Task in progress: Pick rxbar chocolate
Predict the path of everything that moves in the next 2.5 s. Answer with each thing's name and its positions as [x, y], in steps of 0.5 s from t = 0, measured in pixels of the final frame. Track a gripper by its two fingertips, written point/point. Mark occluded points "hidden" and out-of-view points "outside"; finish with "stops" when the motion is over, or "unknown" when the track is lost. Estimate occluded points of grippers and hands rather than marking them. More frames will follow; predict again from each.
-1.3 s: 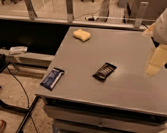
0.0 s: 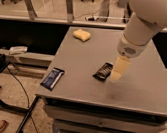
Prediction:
black chocolate RXBAR: [105, 71] [105, 71] [105, 71] [105, 71] [104, 72] [110, 63]
robot gripper: [113, 81]/[120, 45] [104, 85]/[111, 52] [100, 86]/[107, 56] [99, 85]/[106, 59] [101, 80]/[104, 71] [107, 72]/[110, 63]

